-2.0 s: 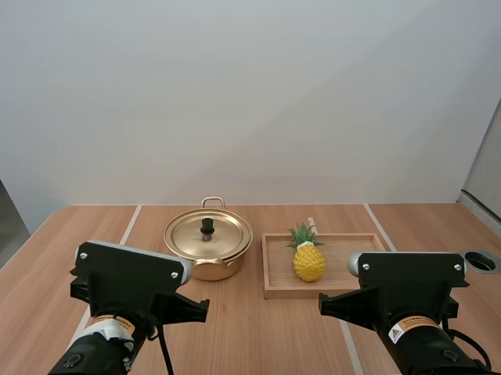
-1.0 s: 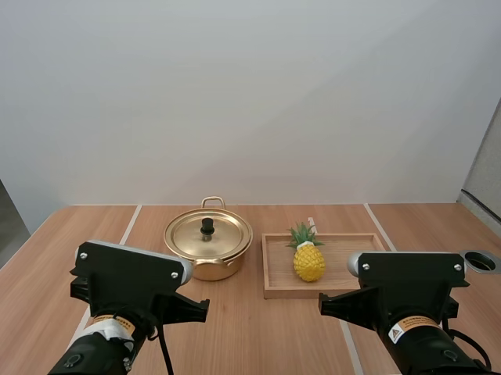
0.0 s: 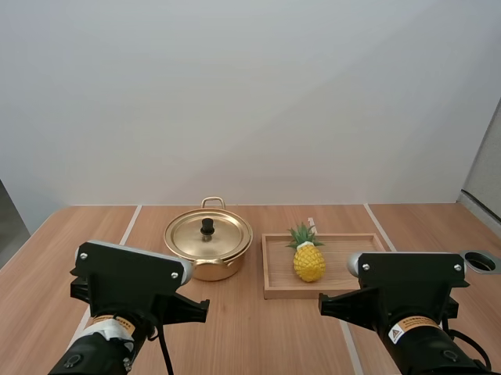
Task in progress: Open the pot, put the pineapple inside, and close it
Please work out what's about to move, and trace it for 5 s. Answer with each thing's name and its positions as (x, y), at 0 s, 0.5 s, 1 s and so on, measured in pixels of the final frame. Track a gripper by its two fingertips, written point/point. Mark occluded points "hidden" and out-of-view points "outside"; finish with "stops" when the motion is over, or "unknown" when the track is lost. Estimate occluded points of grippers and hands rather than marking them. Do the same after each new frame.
robot's left gripper: (165, 264)/(165, 264) (165, 264)/(165, 264) (165, 264)/(165, 264) (162, 264)/(165, 264) (131, 261)/(179, 261) (47, 106)/(131, 119) (50, 37)/(133, 49) (148, 140)/(192, 156) (206, 184)/(233, 204) (206, 183)/(232, 193) (200, 201)/(224, 211)
robot's right gripper: (365, 275)/(365, 275) (365, 275)/(365, 275) (361, 275)/(361, 275) (363, 275)/(363, 275) (343, 271)/(390, 272) (343, 178)/(404, 155) (376, 114)/(444, 96) (357, 151)/(410, 134) (354, 164)/(404, 146) (327, 185)/(371, 173) (311, 212)/(349, 202)

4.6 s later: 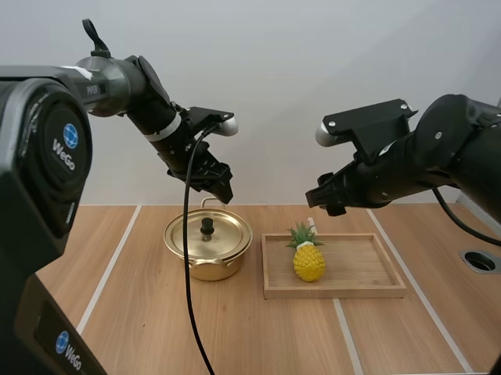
gold pot lid with black knob: (207, 234) (207, 234) (207, 234) (211, 234) (220, 182) (213, 78) (192, 0) hidden hidden hidden hidden
toy pineapple: (308, 255) (308, 255) (308, 255) (308, 255) (308, 255) (308, 255) (308, 255) (308, 246) (308, 223) (327, 106) hidden
robot's left gripper: (203, 186)/(229, 197) (200, 206)/(224, 216) (198, 219)/(221, 228) (206, 223)/(216, 227) (208, 196)/(217, 200) (217, 127)/(228, 131) outside outside outside outside outside
robot's right gripper: (321, 198)/(362, 187) (311, 211)/(349, 201) (310, 208)/(348, 198) (310, 208)/(347, 198) (307, 210)/(345, 200) (301, 228)/(337, 221) (297, 258)/(328, 252) (293, 264)/(322, 258) (293, 250)/(319, 245) (324, 80)/(362, 71) (366, 4)/(417, 7)

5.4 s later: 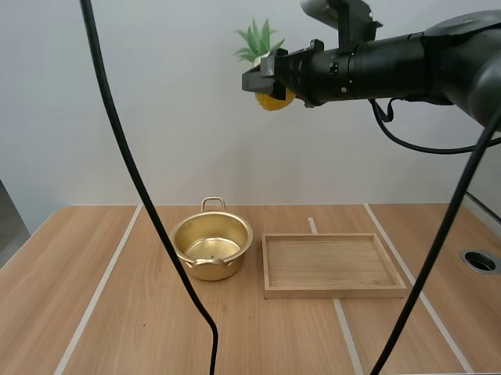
gold pot lid with black knob: hidden hidden hidden hidden hidden hidden (190, 77) (196, 169) (202, 216) (206, 230) (209, 231)
toy pineapple: (268, 73) (242, 158) (209, 232) (215, 239) (216, 245) (215, 246) (215, 246) (215, 246) hidden hidden hidden
robot's left gripper: outside outside outside outside outside outside (172, 20)/(190, 28) (189, 167)/(202, 172) (198, 213)/(209, 218) (205, 222)/(216, 226) (204, 221)/(217, 226)
robot's right gripper: (251, 77)/(281, 84) (212, 190)/(232, 184) (204, 245)/(221, 229) (211, 254)/(228, 239) (213, 250)/(232, 232) (228, 163)/(254, 144) (354, 60)/(402, 38) (377, 46)/(434, 22) (374, 56)/(429, 34) (373, 59)/(428, 37) (371, 65)/(426, 43)

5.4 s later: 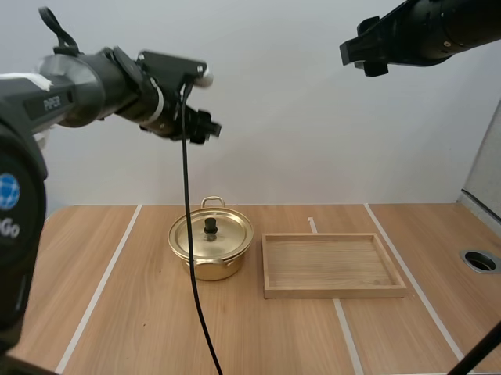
robot's left gripper: (174, 127)/(209, 135) (118, 3)/(181, 12) (87, 112)/(164, 121) (129, 214)/(182, 221) (137, 254)/(185, 256) (137, 267)/(184, 265) (137, 268)/(184, 265) (138, 268)/(185, 265) (140, 269)/(185, 266) (162, 267)/(163, 267) (160, 266)/(160, 266)
robot's right gripper: (358, 55)/(412, 41) (353, 66)/(409, 57) (329, 174)/(382, 161) (324, 238)/(372, 225) (314, 274)/(358, 273) (314, 276)/(358, 274) (300, 281)/(343, 276) (300, 275)/(344, 268) (333, 273)/(377, 275) (360, 274)/(360, 274) (355, 275)/(355, 275)

